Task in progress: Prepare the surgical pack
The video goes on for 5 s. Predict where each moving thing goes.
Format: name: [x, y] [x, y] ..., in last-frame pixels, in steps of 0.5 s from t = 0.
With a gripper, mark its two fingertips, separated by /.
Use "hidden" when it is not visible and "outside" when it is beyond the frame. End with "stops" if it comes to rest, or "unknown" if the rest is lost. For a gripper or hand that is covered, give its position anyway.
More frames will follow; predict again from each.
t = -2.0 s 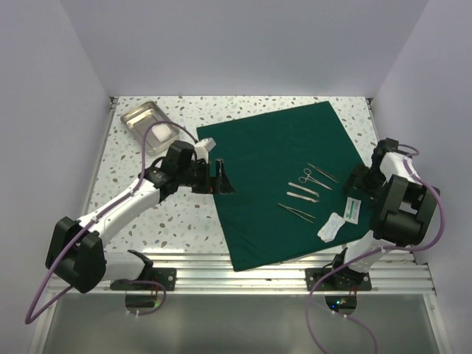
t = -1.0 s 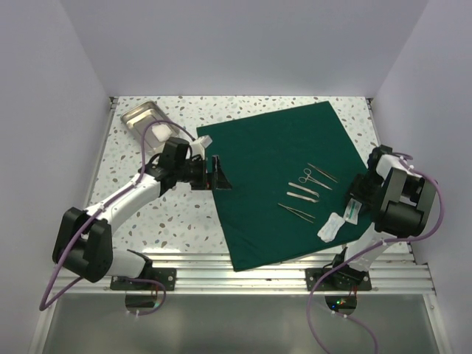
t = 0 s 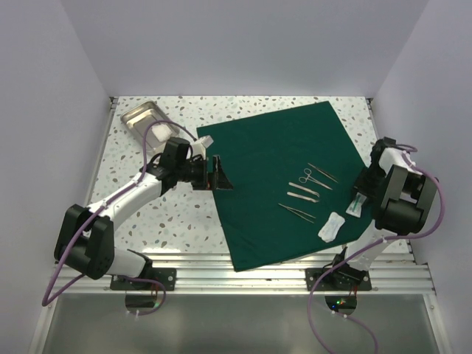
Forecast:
white and green suture packet: [357, 204] [347, 185] [290, 172] [270, 171] [263, 168] [233, 151] [180, 122] [144, 121] [143, 127] [141, 129] [139, 128]
robot's left gripper: [217, 187]/[232, 187] [222, 187]/[236, 185] [243, 177]/[256, 174] [257, 183]/[272, 182] [265, 179]/[266, 179] [242, 162]/[242, 162] [175, 124]/[175, 124] [151, 125]/[151, 125] [146, 126]/[146, 126] [142, 130]/[146, 124] [138, 130]/[144, 118]
robot's right gripper: [354, 201]/[362, 205] [344, 179]/[352, 184] [285, 166]/[293, 169] [266, 166]/[273, 170] [265, 169]/[273, 173] [268, 155]/[287, 164] [276, 166]/[295, 174] [279, 165]/[299, 174] [280, 164]/[299, 174] [280, 164]/[299, 174] [284, 162]/[305, 173]

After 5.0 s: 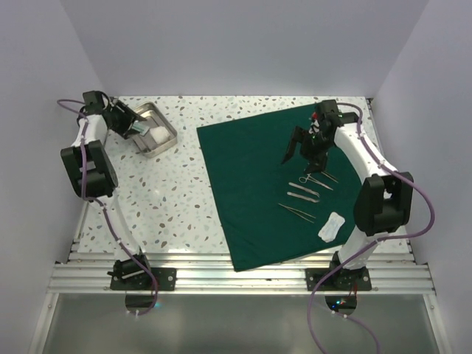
long white gauze piece: [331, 227] [331, 227] [331, 227] [331, 227] [331, 227] [331, 227] [332, 218] [315, 203] [276, 191] [251, 172] [198, 125]
robot's left gripper: [139, 131]/[145, 120] [179, 139]/[188, 132] [214, 177]/[224, 176] [216, 179]/[225, 179] [216, 182]/[225, 181] [217, 182]/[226, 181] [219, 183]/[229, 182] [234, 182]/[244, 180] [257, 186]/[266, 186] [264, 187]/[266, 187] [207, 131]/[208, 130]
robot's right gripper: [284, 162]/[304, 172] [323, 189]/[345, 203] [325, 208]/[349, 221] [327, 216]/[347, 228] [327, 219]/[344, 230] [326, 220]/[340, 229] [331, 220]/[338, 225] [313, 185]/[321, 189] [262, 175]/[269, 178] [255, 172]/[273, 178] [279, 163]/[301, 171]

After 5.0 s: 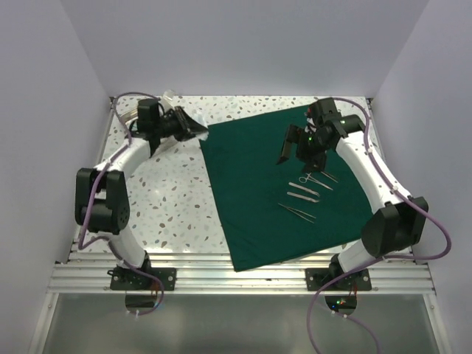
long white gauze piece: [199, 125] [154, 107] [148, 115] [146, 120] stops
robot's left gripper: [206, 131]/[208, 130] [164, 111]/[164, 109] [153, 112]/[153, 110] [153, 116]/[154, 112] [150, 123]/[154, 108] [143, 117]/[149, 98] [142, 124]/[156, 107] [183, 190]/[198, 181] [187, 194]/[201, 187] [189, 197]/[203, 190] [190, 201]/[204, 193]
robot's right gripper: [279, 163]/[301, 171] [286, 171]/[309, 179] [301, 169]/[324, 180] [303, 175]/[325, 187] [303, 174]/[326, 186] [287, 181]/[311, 185] [295, 191]/[311, 192] [290, 202]/[298, 202] [283, 208]/[293, 206] [286, 208]/[292, 206] [289, 206]/[290, 206]

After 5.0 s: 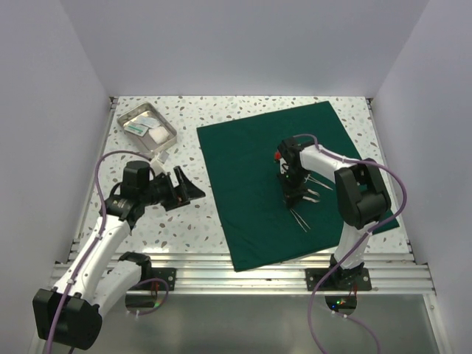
long metal tweezers: [297, 216] [286, 210] [264, 204] [264, 204] [258, 199] [241, 186] [224, 177] [178, 127] [156, 129] stops
robot's left gripper: [190, 201]/[204, 193] [203, 206]/[216, 199] [236, 200]/[252, 197] [223, 194]/[239, 192] [219, 207]/[236, 204] [229, 203]/[245, 200] [237, 194]/[237, 194] [184, 132]/[184, 132] [162, 136]/[162, 136] [159, 138]/[164, 132] [151, 127]/[159, 118]
robot's right gripper: [289, 206]/[290, 206] [285, 198]/[285, 198] [259, 186]/[259, 186] [255, 202]/[266, 199] [264, 202]/[264, 202] [240, 183]/[240, 183] [232, 180]/[234, 180] [266, 151]/[288, 160] [279, 168]/[301, 176] [282, 171]/[305, 180] [295, 174]/[313, 189]

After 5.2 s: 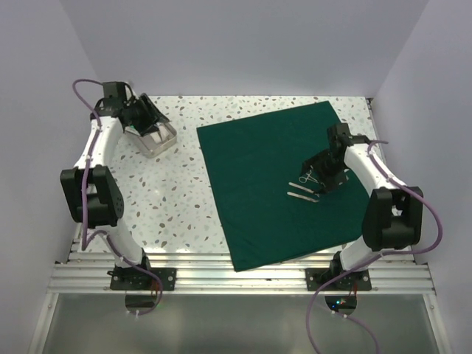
flat steel scalpel handle: [303, 197] [303, 197] [303, 197] [303, 197] [299, 199] [266, 184] [240, 171] [233, 164] [191, 143] [154, 133] [147, 137]
robot's left gripper: [159, 129]/[169, 120] [180, 162]/[190, 156] [181, 161]/[191, 155] [184, 162]/[194, 156] [188, 163]/[199, 158] [217, 166]/[226, 162] [231, 173]/[237, 171] [239, 178]/[239, 178] [192, 143]/[192, 143] [157, 137]/[157, 137] [155, 142]/[158, 138]
robot's right gripper: [302, 176]/[314, 192] [309, 187]/[313, 201] [308, 193]/[310, 200] [308, 195]/[309, 200] [307, 200]/[308, 201] [267, 175]/[269, 176] [244, 162]/[245, 162] [241, 162]/[244, 163] [272, 147]/[292, 158] [277, 156]/[297, 166] [280, 158]/[298, 169]

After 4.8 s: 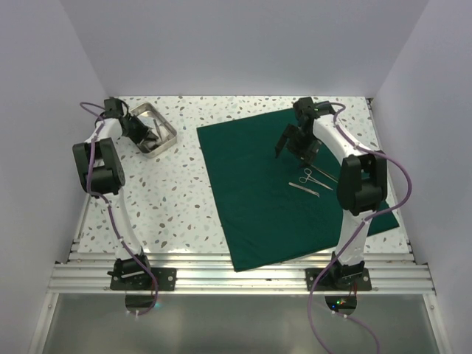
flat steel scalpel handle: [304, 190] [304, 190] [304, 190] [304, 190] [298, 190] [262, 167] [247, 162] [242, 157] [161, 127] [151, 135] [150, 136]
robot's left gripper: [156, 139]/[157, 138] [152, 146]/[158, 138] [164, 144]/[171, 136] [179, 145]/[186, 139] [196, 148]/[203, 142] [239, 159]/[244, 156] [244, 165]/[247, 164] [242, 163]/[242, 163] [168, 129]/[168, 129] [156, 136]/[156, 136] [151, 136]/[155, 131]
robot's right gripper: [278, 158]/[298, 168] [300, 171]/[313, 185] [312, 183]/[319, 194] [312, 189]/[316, 196] [313, 192]/[313, 192] [266, 152]/[266, 152] [254, 151]/[254, 151] [243, 142]/[264, 151] [279, 145]/[301, 157] stops

